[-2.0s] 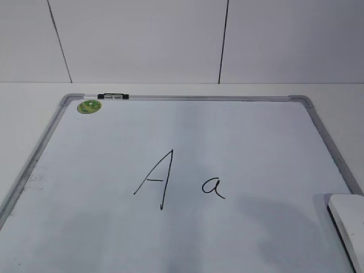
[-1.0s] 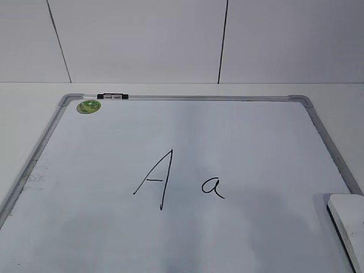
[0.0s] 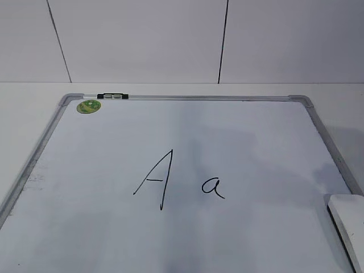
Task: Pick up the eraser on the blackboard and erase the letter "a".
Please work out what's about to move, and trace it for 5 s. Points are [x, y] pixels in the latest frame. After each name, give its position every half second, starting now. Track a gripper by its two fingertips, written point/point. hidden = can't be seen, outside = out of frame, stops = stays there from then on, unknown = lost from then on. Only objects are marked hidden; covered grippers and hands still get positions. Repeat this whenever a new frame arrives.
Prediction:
right gripper: outside outside outside [361, 252]/[363, 246] [359, 249]/[363, 243] [349, 251]/[363, 244] [348, 242]/[363, 236] [344, 241]/[363, 234] stops

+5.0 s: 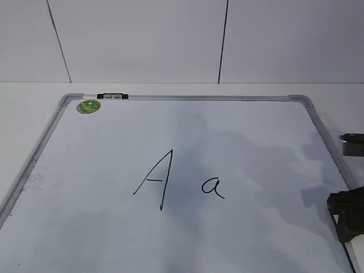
white eraser: [362, 234] [362, 234] [362, 234] [352, 223] [330, 200] [308, 176] [305, 178] [306, 175] [303, 173] [305, 175] [305, 176]
left gripper: outside outside outside outside outside outside outside outside outside [0, 150]/[10, 150] [10, 147]/[22, 147]
right gripper: [342, 242]/[363, 236] [342, 242]/[363, 235] [342, 242]/[363, 235] [331, 231]/[358, 223] [308, 205]/[345, 195] [284, 179]/[333, 168] [281, 182]/[330, 169] [282, 180]/[330, 167] [279, 177]/[327, 164] [281, 180]/[329, 166] [282, 180]/[330, 167]

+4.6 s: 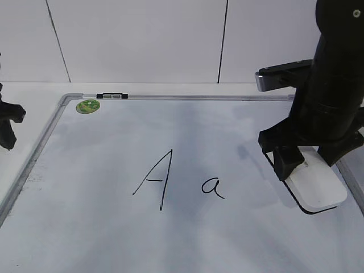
white eraser: [305, 176] [305, 176] [305, 176] [305, 175] [304, 175] [304, 174] [303, 175] [303, 176] [290, 179] [261, 180] [245, 183]
left gripper: [0, 150]/[10, 150] [12, 147]/[25, 146] [22, 155]/[37, 154] [23, 157]/[38, 156] [23, 159]/[38, 158] [24, 160]/[38, 159] [26, 160]/[37, 159] stops
right gripper: [282, 180]/[330, 167] [282, 180]/[330, 167] [282, 180]/[330, 167] [281, 180]/[329, 166] [280, 179]/[329, 165] [280, 179]/[328, 165] [280, 180]/[328, 165] [279, 181]/[327, 166] [269, 185]/[314, 171] [243, 186]/[283, 172] [226, 189]/[265, 175]

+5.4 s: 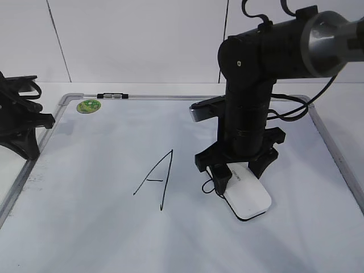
white eraser: [238, 187] [234, 188] [222, 196] [207, 210] [214, 175] [239, 133] [298, 109] [321, 114] [324, 131] [327, 147] [327, 149]
right gripper: [220, 195]/[258, 179] [217, 196]/[254, 180] [204, 205]/[241, 186] [189, 220]/[225, 198] [195, 185]/[232, 162] [217, 140]/[257, 120] [276, 112]/[320, 101] [299, 116]/[343, 109] [303, 133]/[346, 128] [307, 149]/[348, 145] [307, 152]/[348, 148]

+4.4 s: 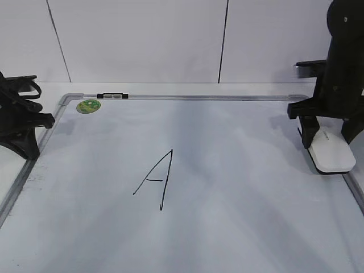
white eraser: [326, 146] [327, 149] [328, 152] [324, 153] [323, 153] [323, 154] stops
left gripper: [28, 160]/[35, 159] [28, 160]/[35, 159] [28, 160]/[35, 159] [28, 159]/[35, 159] [28, 159]/[35, 159] [28, 159]/[35, 159] [28, 159]/[35, 159] [28, 159]/[35, 159] [26, 154]/[33, 154] [16, 133]/[23, 132] [6, 112]/[13, 111]
right gripper: [307, 148]/[348, 144] [307, 152]/[348, 147] [308, 155]/[348, 150] [304, 155]/[344, 152] [304, 155]/[344, 153] [305, 155]/[344, 152] [304, 155]/[344, 152] [301, 140]/[339, 138] [300, 120]/[337, 119] [306, 100]/[346, 100] [313, 80]/[355, 82]

